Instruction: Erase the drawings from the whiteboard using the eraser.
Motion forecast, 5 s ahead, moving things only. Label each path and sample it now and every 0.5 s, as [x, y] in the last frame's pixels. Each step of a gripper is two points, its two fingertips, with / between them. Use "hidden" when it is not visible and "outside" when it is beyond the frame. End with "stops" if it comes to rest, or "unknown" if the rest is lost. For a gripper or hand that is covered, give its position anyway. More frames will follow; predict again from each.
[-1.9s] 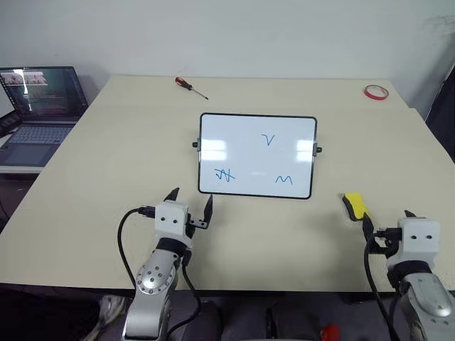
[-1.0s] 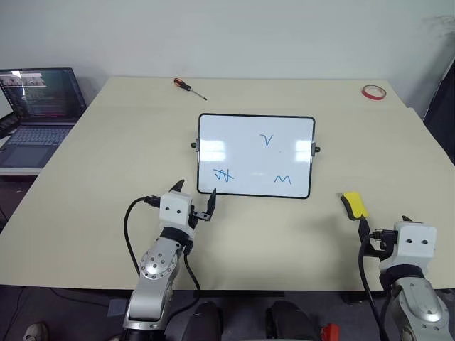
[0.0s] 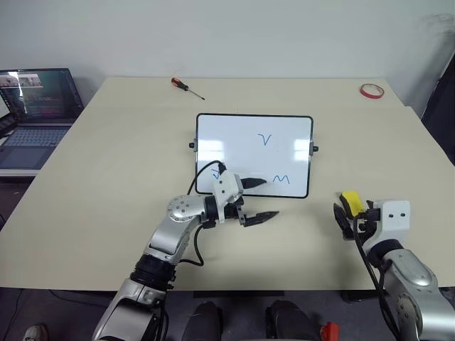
yellow and black eraser: [353, 205] [353, 205] [353, 205] [352, 204] [354, 201] [338, 165] [299, 131] [276, 133] [265, 149] [281, 137] [266, 148]
left gripper: [267, 181]/[279, 212] [281, 186]/[289, 220] [280, 186]/[288, 220] [279, 185]/[288, 219] [278, 179]/[289, 213] [242, 154]/[264, 176] [228, 148]/[253, 166] [228, 148]/[254, 165] [231, 147]/[256, 164] stops
right gripper: [334, 202]/[368, 200] [337, 198]/[365, 198] [336, 198]/[364, 196] [340, 195]/[359, 196] [342, 192]/[361, 194] [325, 157]/[345, 160] [286, 126]/[306, 127] [264, 130]/[282, 129] [253, 148]/[271, 145] [270, 137]/[288, 134] [255, 147]/[272, 143]

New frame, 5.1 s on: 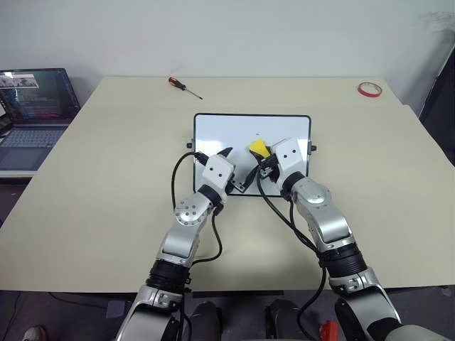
yellow and black eraser: [262, 151] [271, 130] [262, 144] [281, 145] [311, 170] [293, 169] [285, 177] [285, 183] [301, 190] [309, 191] [307, 189]
left gripper: [232, 147]/[259, 165] [233, 147]/[259, 166] [234, 149]/[258, 168] [223, 164]/[248, 182] [232, 186]/[255, 207] [236, 187]/[259, 208] [236, 184]/[258, 205] [236, 182]/[259, 202] [237, 181]/[261, 201] [234, 181]/[258, 201] [222, 181]/[247, 200]
right gripper: [250, 151]/[267, 146] [261, 130]/[278, 127] [251, 144]/[268, 140] [269, 143]/[287, 140] [297, 168]/[315, 164] [282, 169]/[297, 162] [277, 179]/[289, 170] [278, 187]/[288, 177] [295, 194]/[304, 184] [299, 194]/[312, 185] [292, 188]/[311, 182]

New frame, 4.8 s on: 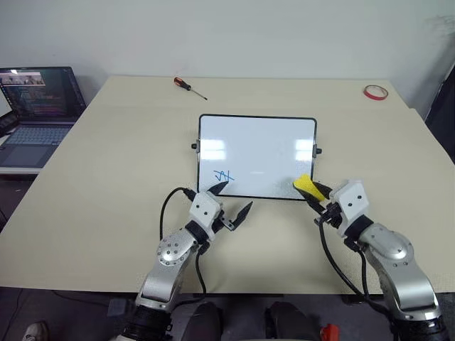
yellow and black eraser: [309, 188] [304, 190] [288, 183] [255, 172] [230, 169] [219, 167] [221, 160] [227, 154] [227, 170] [236, 165] [236, 177]
left gripper: [229, 181]/[252, 201] [213, 182]/[240, 199] [191, 189]/[220, 200] [187, 188]/[217, 197] [186, 185]/[216, 196] [185, 183]/[215, 193] [185, 181]/[216, 190] [188, 179]/[219, 188] [189, 183]/[219, 193] stops
right gripper: [294, 188]/[313, 181] [289, 189]/[308, 184] [273, 184]/[291, 177] [244, 175]/[258, 166] [223, 173]/[233, 163] [215, 172]/[223, 160] [216, 165]/[225, 154] [222, 159]/[231, 149] [222, 176]/[231, 164] [231, 170]/[240, 159] [231, 183]/[239, 171]

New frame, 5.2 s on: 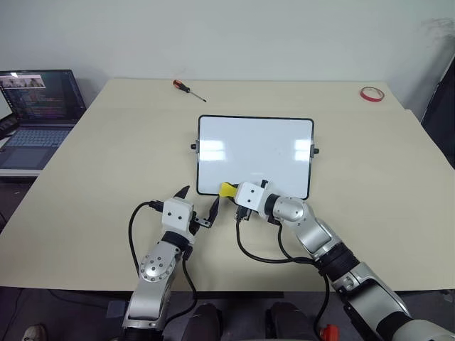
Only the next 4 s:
yellow and black eraser: [231, 191] [247, 188] [299, 180] [356, 197] [356, 202] [349, 201] stops
left gripper: [190, 185]/[219, 195] [191, 185]/[220, 195] [202, 180]/[230, 192] [249, 180]/[265, 206] [271, 194]/[277, 226] [273, 196]/[278, 229] [268, 191]/[275, 223] [260, 185]/[271, 216] [245, 180]/[262, 206]
right gripper: [227, 197]/[234, 184] [241, 193]/[250, 182] [288, 181]/[302, 173] [345, 199]/[363, 192] [344, 200]/[363, 197] [337, 196]/[356, 192] [337, 195]/[361, 191] [338, 196]/[369, 192] [349, 199]/[380, 197]

